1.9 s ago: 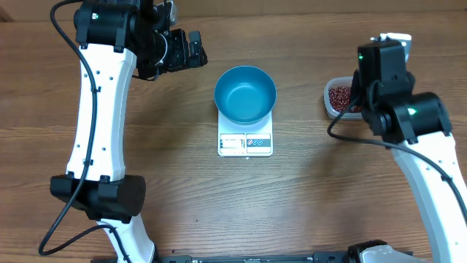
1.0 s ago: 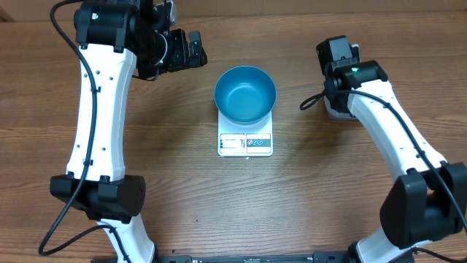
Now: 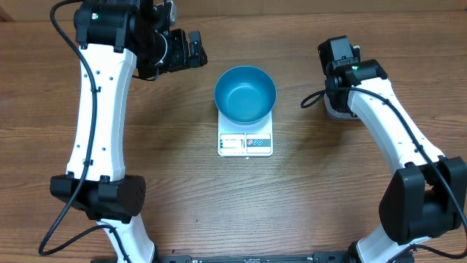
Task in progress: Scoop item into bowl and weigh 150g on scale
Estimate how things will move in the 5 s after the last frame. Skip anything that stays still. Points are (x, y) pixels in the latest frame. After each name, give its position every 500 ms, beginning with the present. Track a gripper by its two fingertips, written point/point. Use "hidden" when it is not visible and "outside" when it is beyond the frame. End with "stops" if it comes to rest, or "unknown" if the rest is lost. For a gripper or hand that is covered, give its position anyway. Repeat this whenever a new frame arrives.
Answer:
robot's left gripper: (168, 69)/(206, 60) (168, 69)/(206, 60) (168, 69)/(206, 60) (168, 69)/(206, 60) (168, 69)/(206, 60) (186, 72)/(186, 72) (202, 89)/(202, 89) (224, 109)/(224, 109) (229, 136)/(229, 136) (233, 140)/(233, 140) (242, 142)/(242, 142)

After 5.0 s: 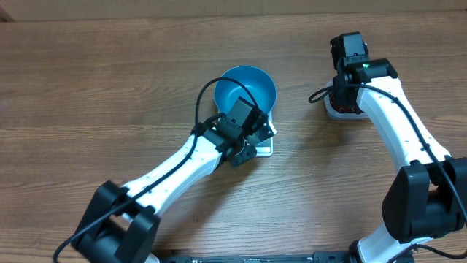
robot's left gripper: (242, 142)/(242, 142) (250, 140)/(250, 140) (255, 145)/(255, 145) (256, 142)/(256, 142) (254, 140)/(254, 140) stops

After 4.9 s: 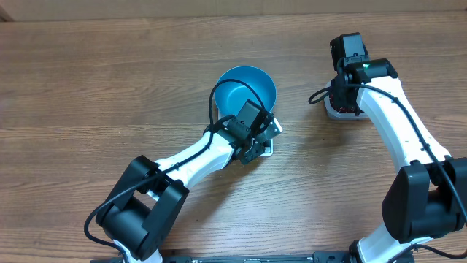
robot's left gripper: (251, 141)/(251, 141) (251, 141)/(251, 141) (250, 145)/(250, 145) (228, 124)/(254, 154) (189, 115)/(224, 138) (193, 117)/(228, 140) stops
robot's right gripper: (358, 94)/(358, 94) (358, 95)/(358, 95) (358, 95)/(358, 95) (358, 95)/(358, 95) (358, 95)/(358, 95) (358, 95)/(358, 95) (361, 92)/(361, 92) (359, 95)/(359, 95) (357, 97)/(357, 97) (351, 102)/(351, 102) (345, 104)/(345, 104)

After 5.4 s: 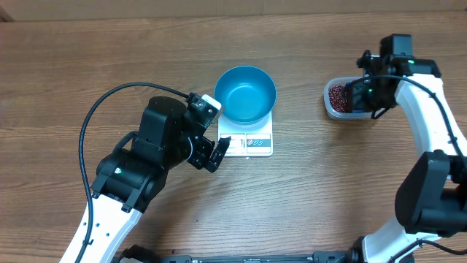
blue scoop: (355, 98) (356, 98) (361, 97) (371, 96) (372, 96) (368, 90) (350, 74) (304, 73) (266, 74) (260, 80) (254, 86)
robot's right gripper: (353, 103)/(353, 103) (347, 102)/(347, 102) (359, 102)/(359, 102) (378, 103)/(378, 103) (381, 101)/(381, 101) (380, 96)/(380, 96) (362, 76)/(362, 76) (308, 69)/(308, 69) (273, 81)/(273, 81) (266, 86)/(266, 86) (259, 90)/(259, 90)

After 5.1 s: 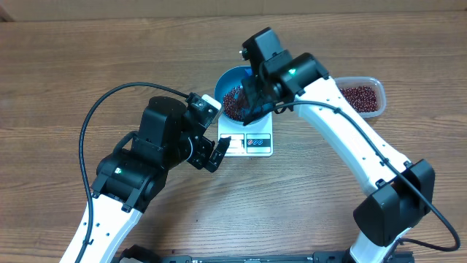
blue scoop: (252, 87) hidden hidden hidden (293, 38) (333, 34) hidden hidden (363, 85) (364, 90) hidden
robot's right gripper: (258, 90)/(258, 90) (258, 88)/(258, 88) (258, 87)/(259, 87) (259, 87)/(259, 87) (263, 65)/(263, 65) (329, 51)/(329, 51) (361, 63)/(361, 63) (353, 90)/(353, 90) (354, 97)/(354, 97) (354, 99)/(354, 99) (350, 104)/(350, 104)

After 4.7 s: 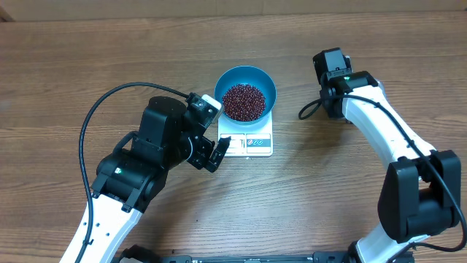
blue scoop: (364, 92) hidden hidden hidden (354, 98) (361, 97) (368, 96) (366, 92) (360, 88) (350, 80) (320, 69)
robot's right gripper: (355, 102)/(355, 102) (344, 106)/(344, 106) (337, 108)/(337, 108) (342, 104)/(342, 104) (347, 104)/(347, 104) (358, 105)/(358, 105) (374, 103)/(374, 103) (375, 98)/(375, 98) (369, 96)/(369, 96) (360, 89)/(360, 89) (331, 79)/(331, 79)

